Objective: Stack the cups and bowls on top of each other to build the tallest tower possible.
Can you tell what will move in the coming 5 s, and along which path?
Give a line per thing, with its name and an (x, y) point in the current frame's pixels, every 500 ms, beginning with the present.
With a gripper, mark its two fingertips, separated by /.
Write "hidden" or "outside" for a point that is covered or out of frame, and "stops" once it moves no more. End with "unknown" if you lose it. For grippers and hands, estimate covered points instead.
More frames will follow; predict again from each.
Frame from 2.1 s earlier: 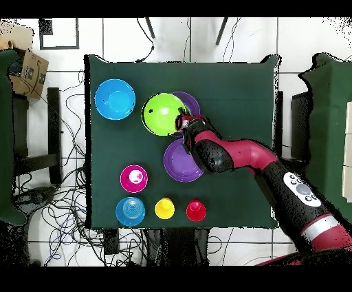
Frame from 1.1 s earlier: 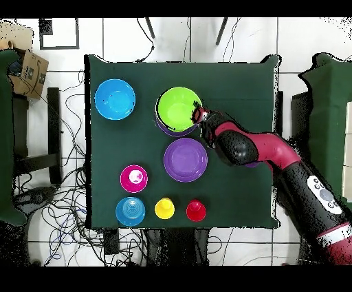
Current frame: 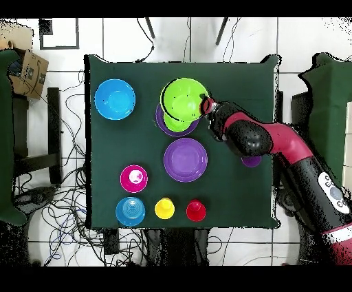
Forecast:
large green bowl: (184, 100) (188, 95) (190, 91) (192, 91) (193, 91) (194, 91) (194, 88) (196, 86) (193, 86) (183, 92) (177, 100)
gripper: (204, 94)/(204, 94) (208, 89)/(208, 89) (210, 85)/(210, 85) (213, 85)/(213, 85) (214, 86)/(214, 86) (214, 85)/(214, 85) (215, 82)/(215, 82) (219, 79)/(219, 79) (215, 78)/(215, 78) (202, 83)/(202, 83) (195, 92)/(195, 92)

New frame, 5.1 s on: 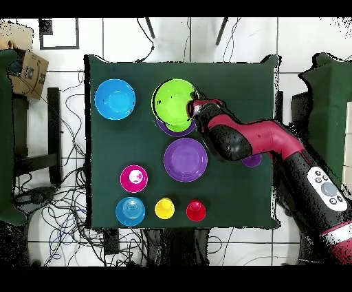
large green bowl: (176, 102) (178, 105) (178, 106) (176, 107) (170, 108) (166, 107) (168, 107) (174, 107) (183, 108) (187, 106) (189, 105)
gripper: (195, 92)/(195, 92) (198, 96)/(198, 96) (196, 96)/(196, 96) (195, 97)/(195, 97) (185, 98)/(185, 98) (183, 96)/(183, 96) (185, 97)/(185, 97) (193, 96)/(193, 96) (200, 98)/(201, 98) (196, 97)/(206, 98) (192, 97)/(202, 97)

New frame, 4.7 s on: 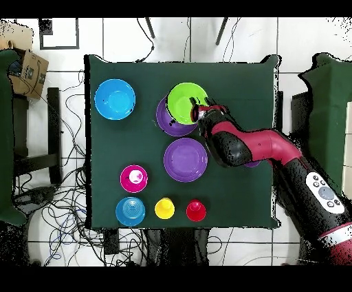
gripper: (194, 97)/(205, 97) (189, 97)/(199, 97) (186, 92)/(197, 92) (188, 74)/(199, 75) (158, 55)/(170, 56) (117, 54)/(130, 54) (116, 66)/(128, 66) (146, 75)/(157, 77) (163, 77)/(174, 79) (155, 86)/(165, 88) (141, 97)/(151, 98)

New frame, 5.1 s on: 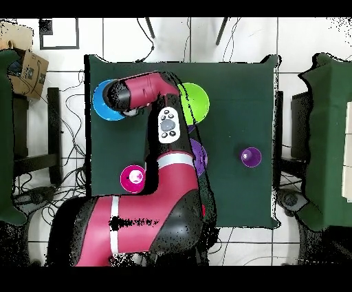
gripper: (139, 99)/(149, 100) (135, 93)/(145, 94) (135, 89)/(146, 91) (137, 88)/(148, 91) (127, 96)/(138, 98) (107, 103)/(118, 104) (101, 107)/(112, 108) (108, 109)/(118, 110) (112, 106)/(122, 107) (112, 101)/(122, 102) (114, 98)/(124, 99)

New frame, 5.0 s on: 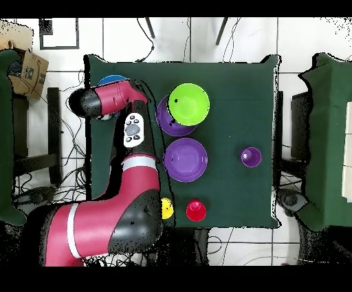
large blue bowl: (114, 96) (120, 102) (131, 114) (149, 141) (162, 151) stops
wide purple bowl: (185, 160) (185, 160) (185, 160) (188, 160) (198, 164) stops
gripper: (114, 98)/(124, 99) (117, 102)/(127, 103) (133, 122)/(142, 124) (154, 141)/(163, 144) (163, 152)/(172, 155) (162, 153)/(172, 156) (162, 153)/(172, 156) (168, 151)/(179, 154) (188, 154)/(199, 158) (197, 161)/(207, 165) (193, 167)/(203, 170)

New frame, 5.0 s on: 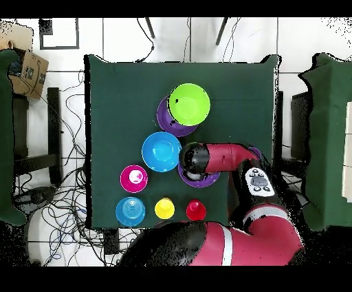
large blue bowl: (162, 152) (162, 152) (162, 152) (162, 152) (162, 152) (162, 150) (158, 153) (158, 154) (157, 155) (154, 156) (148, 154)
wide purple bowl: (200, 165) (200, 165) (200, 165) (200, 165) (200, 165) (200, 165) (185, 172) (186, 170) (185, 169) (190, 168) (201, 163)
gripper: (194, 167)/(203, 170) (191, 170)/(201, 173) (193, 169)/(203, 172) (191, 162)/(201, 164) (182, 159)/(192, 162) (173, 161)/(183, 163) (166, 160)/(176, 162) (166, 160)/(175, 161) (166, 159)/(176, 160) (171, 156)/(174, 157) (185, 152)/(185, 152)

